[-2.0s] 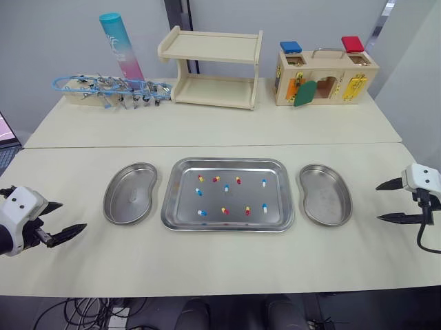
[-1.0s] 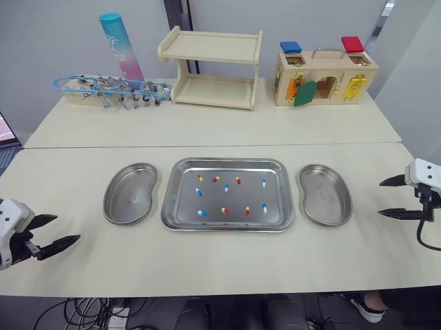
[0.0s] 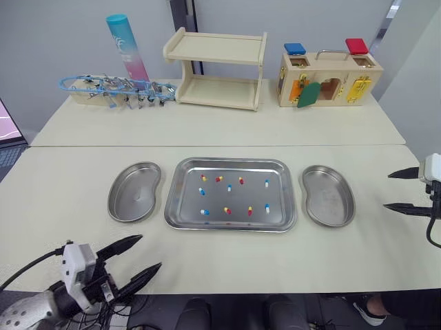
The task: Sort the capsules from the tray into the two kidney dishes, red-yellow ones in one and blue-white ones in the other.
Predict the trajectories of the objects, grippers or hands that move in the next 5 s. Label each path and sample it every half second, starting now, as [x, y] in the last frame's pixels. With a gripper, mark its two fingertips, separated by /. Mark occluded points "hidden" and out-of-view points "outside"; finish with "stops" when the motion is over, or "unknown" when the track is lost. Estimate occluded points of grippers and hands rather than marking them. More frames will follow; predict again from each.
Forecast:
blue-white capsule: [205, 212] [205, 212] [205, 212] [205, 212] [204, 212] hidden hidden hidden hidden [338, 215] [338, 215]
left gripper: [143, 236]/[162, 263] [147, 234]/[167, 260] [151, 231]/[171, 258] [155, 229]/[176, 256] [158, 226]/[178, 253] [167, 223]/[186, 252] [180, 218]/[198, 251] [194, 213]/[209, 250] [147, 219]/[167, 250] [61, 231]/[89, 251] [85, 228]/[109, 249]
right gripper: [387, 176]/[382, 205] [328, 186]/[324, 209] [268, 195]/[265, 213] [208, 205]/[207, 217] [205, 207]/[204, 214] [231, 206]/[228, 213] [277, 201]/[271, 212] [323, 197]/[314, 211] [358, 202]/[348, 223] [386, 212]/[378, 242] [386, 211]/[379, 242]

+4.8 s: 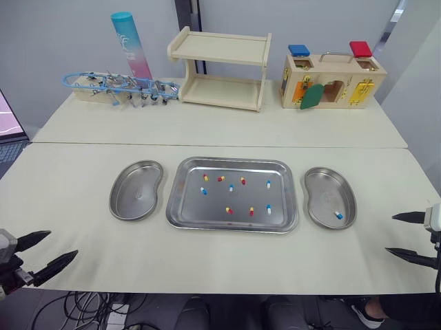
blue-white capsule: [203, 190] [203, 190] [205, 190] [203, 190] [203, 190] hidden [220, 185] hidden hidden [339, 210] [339, 210]
left gripper: [52, 232]/[79, 250] [134, 221]/[154, 248] [163, 218]/[184, 243] [165, 219]/[187, 243] [166, 219]/[189, 243] [167, 218]/[191, 241] [177, 221]/[196, 251] [210, 219]/[221, 260] [173, 212]/[189, 243] [110, 221]/[133, 241] [51, 239]/[81, 252]
right gripper: [391, 217]/[385, 248] [377, 201]/[370, 233] [289, 176]/[282, 209] [237, 184]/[231, 202] [203, 188]/[199, 196] [199, 188]/[197, 193] [221, 183]/[220, 186] [331, 190]/[329, 193] [351, 191]/[344, 203] [371, 197]/[362, 220] [375, 204]/[371, 238]

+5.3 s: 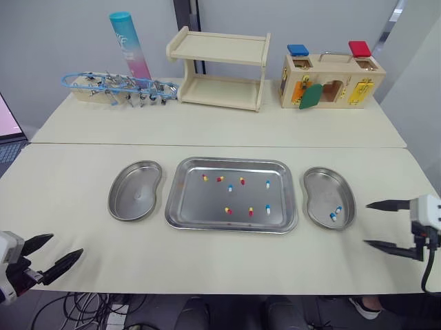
red-yellow capsule: [205, 177] [206, 177] [208, 177] [205, 177] [205, 178] [207, 180] [212, 189] [218, 198] [223, 206] stops
left gripper: [54, 234]/[84, 249] [79, 218]/[106, 235] [147, 176]/[165, 198] [193, 167]/[201, 181] [204, 171]/[211, 184] [207, 172]/[214, 185] [199, 172]/[206, 187] [190, 172]/[198, 188] [175, 175]/[185, 193] [106, 210]/[125, 223] [42, 245]/[72, 253]
right gripper: [365, 206]/[363, 241] [291, 220]/[281, 254] [280, 221]/[265, 252] [273, 224]/[256, 253] [269, 221]/[251, 251] [270, 220]/[252, 250] [271, 219]/[254, 249] [273, 218]/[257, 248] [275, 217]/[259, 247] [303, 215]/[289, 245] [362, 214]/[350, 243]

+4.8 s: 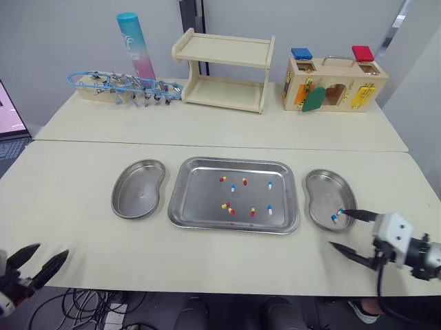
left gripper: [41, 243]/[69, 250] [44, 248]/[76, 258] [63, 241]/[92, 255] [109, 239]/[130, 261] [130, 231]/[149, 259] [126, 231]/[146, 257] [121, 232]/[143, 255] [150, 206]/[162, 238] [200, 191]/[201, 215] [231, 197]/[224, 212] [236, 206]/[227, 218]
right gripper: [341, 211]/[329, 241] [393, 219]/[381, 246] [399, 219]/[387, 246] [404, 217]/[392, 245] [390, 188]/[380, 221] [352, 206]/[344, 242] [314, 224]/[308, 263] [294, 230]/[284, 267] [287, 234]/[274, 266] [287, 235]/[271, 265] [286, 237]/[269, 267]

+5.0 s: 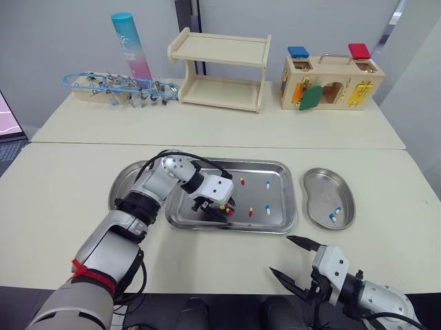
red-yellow capsule: [229, 211] [229, 212] [227, 199] [162, 188] [135, 189] [131, 198] [135, 197] [135, 197] [134, 198] [134, 198] hidden
left gripper: [236, 206]/[227, 218] [234, 208]/[229, 217] [228, 197]/[226, 202] [163, 186]/[163, 189] [129, 178]/[136, 183] [118, 172]/[134, 181] [57, 203]/[77, 210] [44, 236]/[76, 243] [54, 245]/[85, 252] [93, 232]/[119, 249] [166, 198]/[181, 228]
right gripper: [286, 237]/[269, 267] [285, 237]/[268, 267] [282, 230]/[267, 261] [266, 220]/[254, 255] [252, 214]/[243, 252] [248, 212]/[240, 252] [286, 216]/[278, 252] [373, 219]/[364, 251] [377, 221]/[370, 253] [328, 221]/[322, 258] [289, 223]/[275, 254]

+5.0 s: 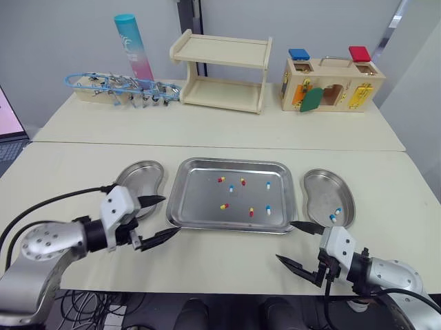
red-yellow capsule: [225, 206] [225, 206] hidden hidden hidden hidden hidden [153, 191] stops
left gripper: [166, 198]/[181, 228] [214, 195]/[220, 213] [222, 199]/[225, 210] [216, 199]/[217, 203] [155, 179]/[156, 182] [138, 182]/[139, 184] [92, 198]/[110, 202] [43, 215]/[79, 221] [42, 233]/[76, 239] [42, 245]/[75, 251] [45, 241]/[78, 248]
right gripper: [289, 223]/[275, 254] [281, 221]/[267, 252] [281, 221]/[265, 251] [278, 220]/[262, 251] [265, 219]/[253, 254] [254, 211]/[244, 247] [279, 211]/[270, 245] [308, 211]/[298, 244] [359, 214]/[349, 245] [379, 216]/[373, 248] [333, 216]/[327, 250]

